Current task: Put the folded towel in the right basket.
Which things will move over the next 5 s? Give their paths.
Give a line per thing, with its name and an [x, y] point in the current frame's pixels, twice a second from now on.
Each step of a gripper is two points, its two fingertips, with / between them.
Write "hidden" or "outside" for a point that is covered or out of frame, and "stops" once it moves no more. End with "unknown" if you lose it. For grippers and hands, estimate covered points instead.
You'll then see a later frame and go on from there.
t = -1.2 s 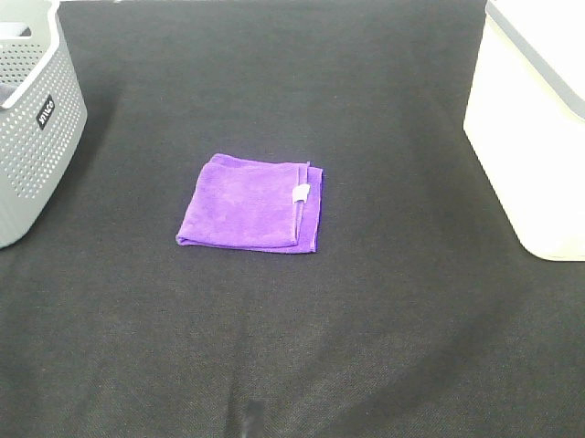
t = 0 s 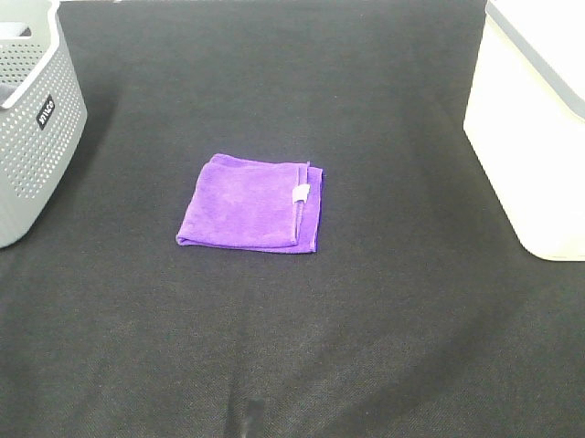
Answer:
black robot gripper: outside outside outside outside outside outside outside [312, 132]/[384, 164] [302, 161]/[366, 189] [286, 184]/[343, 208] [265, 190]/[313, 205]

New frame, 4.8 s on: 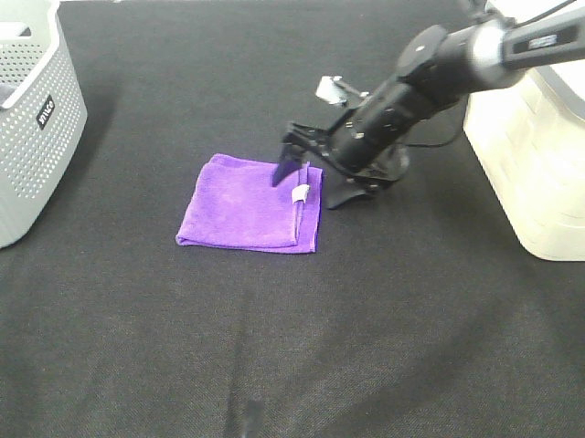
folded purple towel: [253, 204] [244, 204] [264, 208] [388, 48] [541, 10] hidden hidden hidden hidden hidden hidden
black robot gripper: [273, 184]/[328, 207] [253, 200]/[290, 202] [270, 183]/[280, 186] outside outside outside outside outside outside outside outside

